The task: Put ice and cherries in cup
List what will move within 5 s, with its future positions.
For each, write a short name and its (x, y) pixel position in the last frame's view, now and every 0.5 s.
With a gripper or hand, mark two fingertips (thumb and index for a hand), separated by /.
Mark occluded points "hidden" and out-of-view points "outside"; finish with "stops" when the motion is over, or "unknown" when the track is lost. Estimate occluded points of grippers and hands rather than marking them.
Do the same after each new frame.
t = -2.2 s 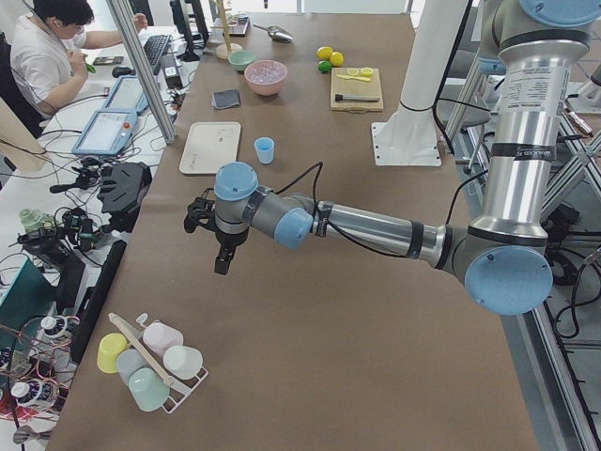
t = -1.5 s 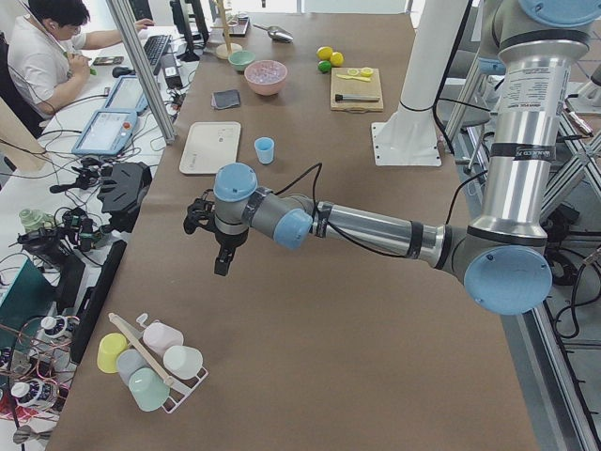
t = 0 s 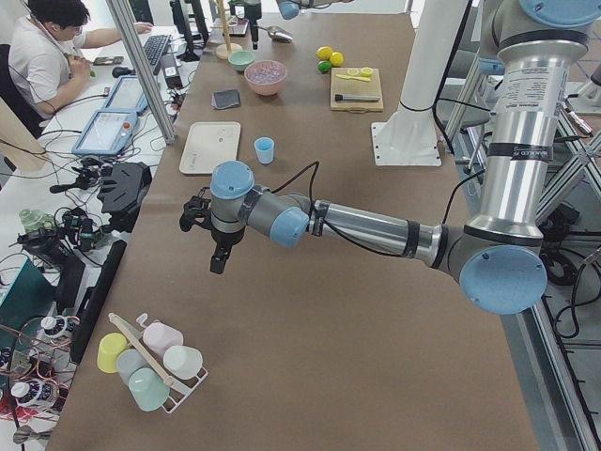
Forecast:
clear ice cube: (260, 78) (260, 78) (260, 78) (260, 78) (260, 78) (260, 78) (260, 78) (260, 77) (259, 77) (259, 84) (257, 106)
robot's right gripper: (253, 50)/(251, 42) (252, 72)/(249, 64) (256, 80)/(253, 71) (258, 82)/(255, 73) (259, 82)/(255, 73) (258, 82)/(257, 76) (258, 80)/(256, 76) (255, 73)/(254, 70) (258, 67)/(257, 65) (258, 87)/(258, 84) (264, 117)/(264, 114)

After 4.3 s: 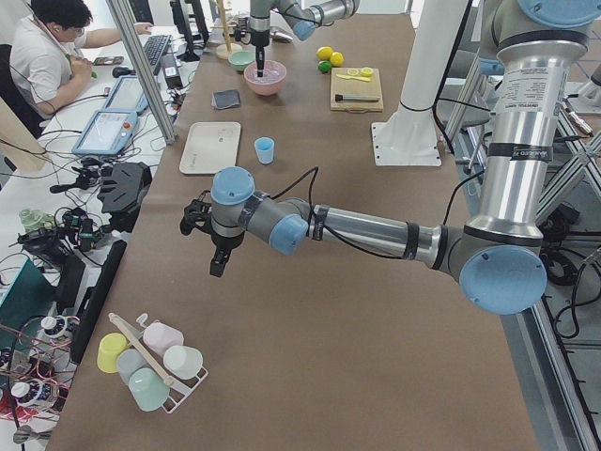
clear ice cube: (259, 76) (258, 98) (256, 119) (257, 132) (259, 138) hidden hidden hidden hidden hidden hidden
robot's right gripper: (258, 76)/(257, 74) (263, 105)/(263, 102) (258, 129)/(258, 126) (256, 138)/(256, 135) (258, 142)/(259, 134) (248, 115)/(248, 104) (242, 75)/(239, 64) (251, 71)/(246, 60) (257, 76)/(251, 65) (260, 80)/(254, 70) (261, 81)/(255, 72)

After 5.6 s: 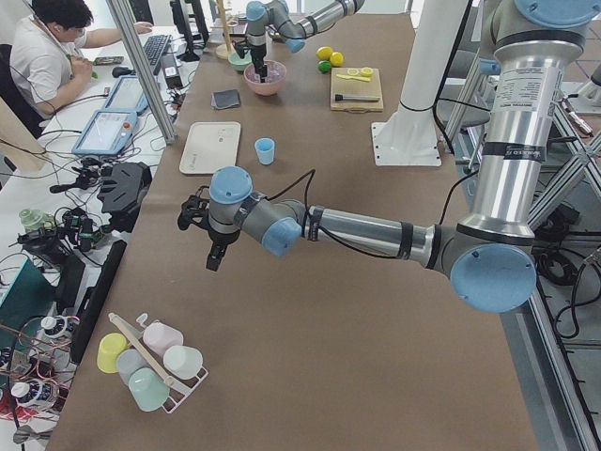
clear ice cube: (263, 78) (262, 77) (262, 75) (261, 64) (257, 87) (257, 112) (261, 137) hidden hidden hidden hidden
human hand on the right: (146, 32)/(153, 26) (146, 32)/(153, 26) (146, 32)/(153, 26) (146, 32)/(153, 26) (146, 32)/(153, 26) (146, 32)/(153, 26) (146, 32)/(153, 26) (146, 32)/(153, 26) (146, 32)/(153, 26) (116, 31)/(123, 19) (92, 32)/(100, 15)
robot's right gripper: (260, 81)/(255, 73) (258, 80)/(256, 76) (258, 78)/(256, 75) (258, 65)/(257, 62) (256, 81)/(255, 79) (256, 124)/(256, 121) (260, 142)/(259, 138) (261, 144)/(261, 139) (254, 111)/(255, 99) (250, 75)/(253, 66) (259, 70)/(260, 61)

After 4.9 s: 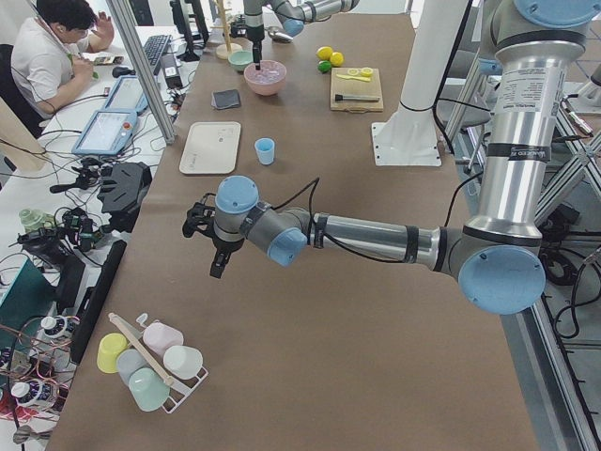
clear ice cube: (269, 77) (269, 77) (269, 77) (269, 77) (270, 77) (270, 76) (270, 76) (267, 84) (266, 98) (266, 120) (266, 136)
human hand on the right: (92, 31)/(100, 13) (92, 35)/(100, 19) (92, 39)/(101, 24) (92, 39)/(101, 25) (93, 39)/(102, 26) (93, 39)/(103, 26) (94, 39)/(104, 26) (95, 39)/(106, 25) (107, 34)/(116, 21) (129, 25)/(135, 14) (145, 19)/(149, 11)
robot's right gripper: (256, 69)/(257, 59) (265, 73)/(264, 64) (267, 77)/(265, 68) (268, 78)/(266, 71) (269, 80)/(268, 73) (269, 79)/(268, 76) (268, 74)/(268, 71) (264, 74)/(263, 71) (263, 105)/(264, 102) (264, 131)/(265, 127) (264, 139)/(264, 134)

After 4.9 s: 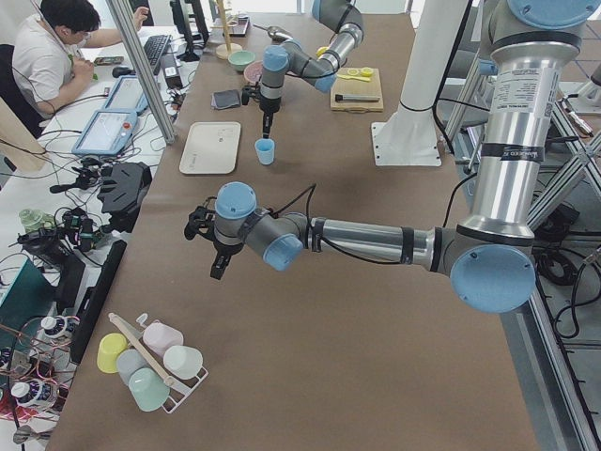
human hand on the left: (83, 58)/(92, 64) (83, 58)/(92, 64) (83, 58)/(92, 64) (82, 58)/(92, 64) (82, 57)/(91, 63) (79, 55)/(88, 60) (76, 53)/(84, 56) (74, 51)/(83, 55) (76, 53)/(87, 59) (79, 55)/(90, 64) (80, 55)/(92, 66)
human hand on the right: (145, 18)/(148, 9) (146, 23)/(151, 15) (147, 27)/(154, 22) (148, 31)/(156, 26) stops
robot's left gripper: (219, 274)/(232, 248) (217, 275)/(230, 249) (214, 275)/(228, 249) (212, 279)/(226, 253) (210, 266)/(225, 242) (211, 253)/(227, 231) (226, 241)/(240, 219) (249, 227)/(260, 207) (265, 215)/(275, 196) (266, 215)/(273, 201) (268, 217)/(274, 204)
robot's right gripper: (264, 137)/(264, 133) (264, 141)/(265, 137) (264, 143)/(264, 137) (253, 132)/(256, 119) (251, 88)/(252, 77) (266, 38)/(266, 31) (278, 23)/(276, 15) (287, 19)/(285, 12) stops

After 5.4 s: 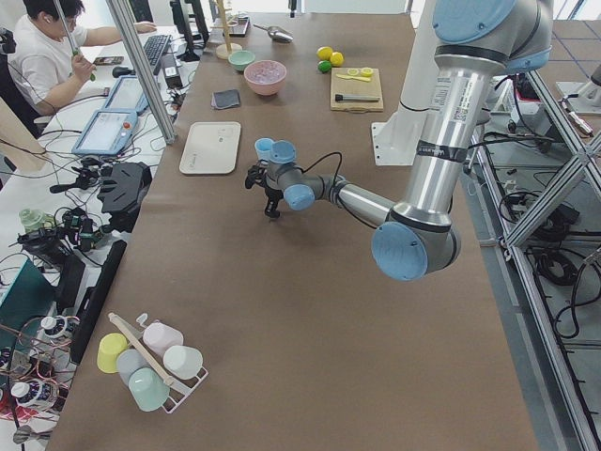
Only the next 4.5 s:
dark red cherries: (272, 214) (273, 182) (271, 156) (266, 144) (264, 144) stops
robot's left gripper: (271, 216)/(273, 210) (272, 200)/(274, 197) (271, 148)/(273, 145) (266, 141)/(267, 138) (262, 145)/(263, 141) (262, 154)/(269, 136) (239, 218)/(246, 197) (229, 307)/(236, 274) (225, 323)/(234, 289) (217, 322)/(226, 289)

